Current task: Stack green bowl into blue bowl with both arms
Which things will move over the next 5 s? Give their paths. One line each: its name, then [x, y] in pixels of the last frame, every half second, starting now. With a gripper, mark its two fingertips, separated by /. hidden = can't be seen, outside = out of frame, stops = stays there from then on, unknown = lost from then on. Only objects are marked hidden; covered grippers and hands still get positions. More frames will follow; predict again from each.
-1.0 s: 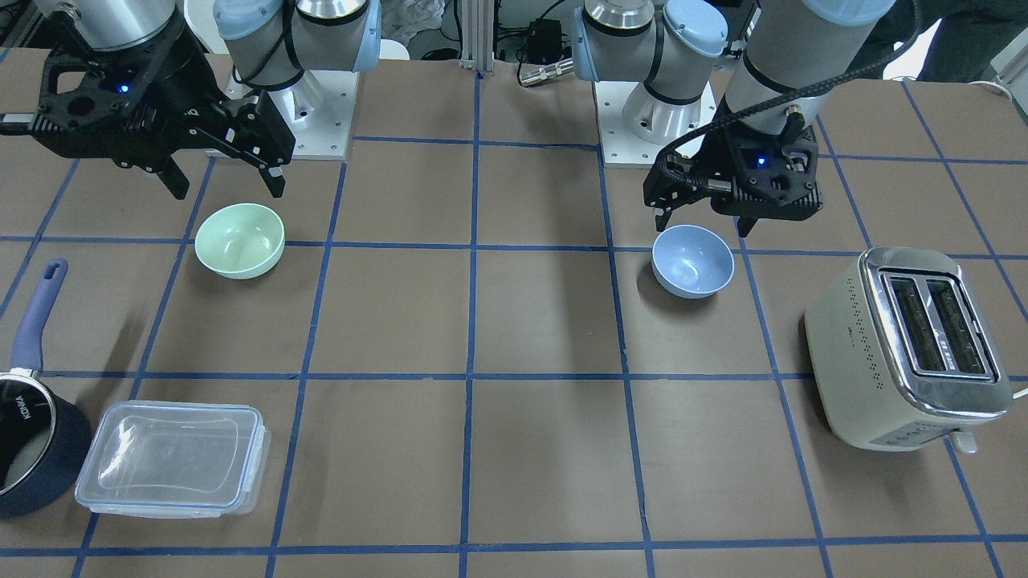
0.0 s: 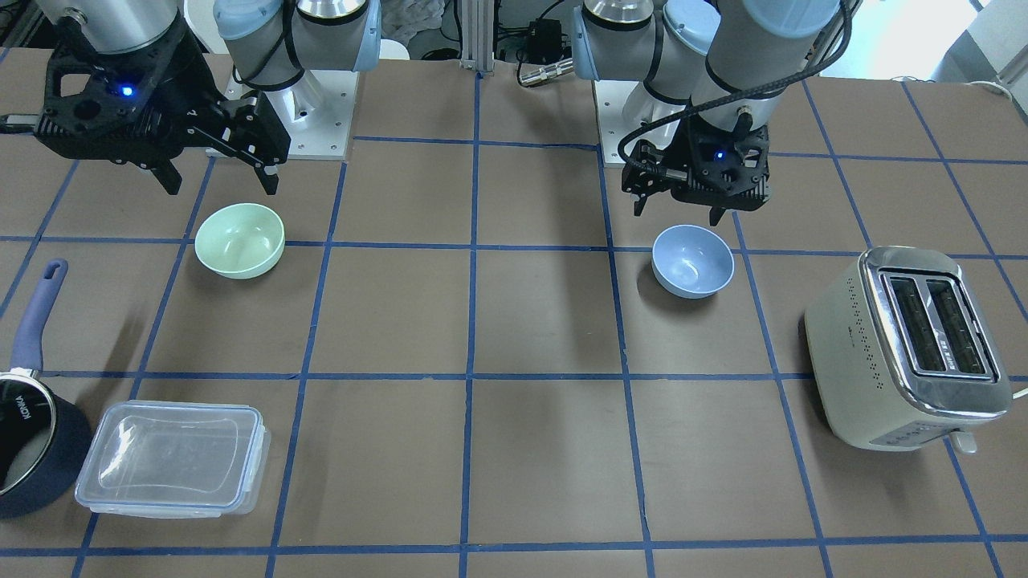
green bowl: [239, 241] [239, 241] [239, 241] [239, 241] [239, 241] [236, 244] [233, 248] [230, 252] [276, 272] [328, 294] [443, 301]
blue bowl: [692, 262] [692, 262] [692, 262] [666, 269] [634, 279] [585, 293] [533, 308] [482, 323] stops
robot's left gripper: [710, 223]/[641, 214] [673, 256]/[618, 251] [665, 263]/[625, 262] [663, 272]/[658, 272] [596, 283]/[593, 283] [493, 289]/[490, 290] [461, 313]/[458, 314] [463, 318]/[446, 320] [589, 289]/[524, 291] [752, 229]/[673, 225] [797, 211]/[711, 206]
robot's right gripper: [272, 189]/[183, 189] [260, 196]/[172, 197] [180, 214]/[100, 222] [173, 234]/[103, 242] [202, 245]/[139, 251] [230, 248]/[174, 252] [214, 252]/[190, 253] [196, 256]/[192, 256] [184, 266]/[181, 266] [288, 291]/[285, 291] [405, 301]/[402, 301]

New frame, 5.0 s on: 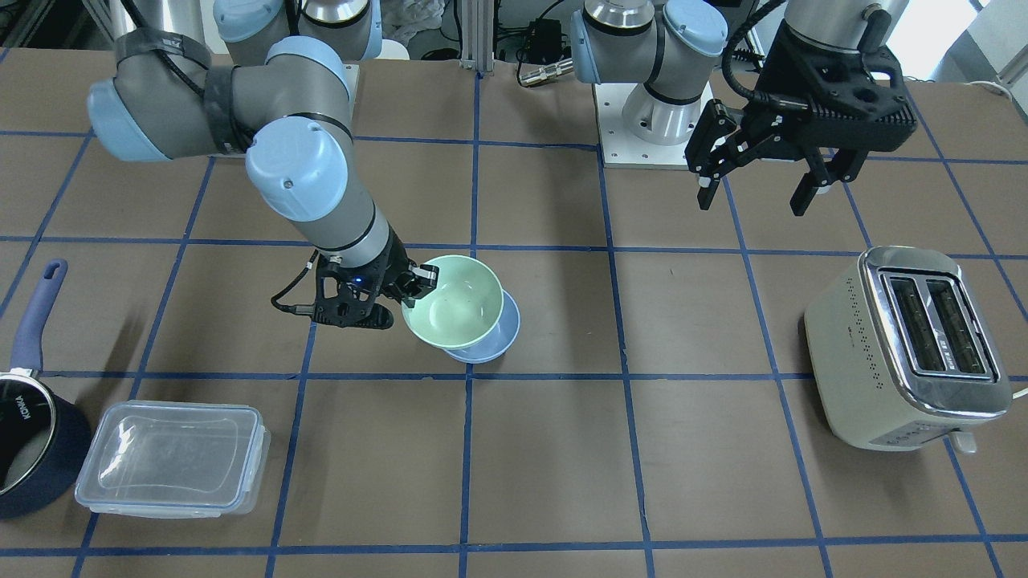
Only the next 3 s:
green bowl: [453, 302] [461, 307] [468, 312] stops
robot's left gripper: [795, 212]/[709, 207] [788, 222]/[705, 216] [784, 222]/[701, 216] [778, 218]/[695, 211] [766, 220]/[685, 214] [754, 220]/[673, 214] [754, 218]/[673, 212]
robot's right gripper: [410, 301]/[407, 301] [430, 299]/[427, 299] [435, 304]/[432, 303] [448, 305]/[415, 304] [430, 276]/[362, 272] [404, 210]/[322, 209] [304, 180]/[224, 181]

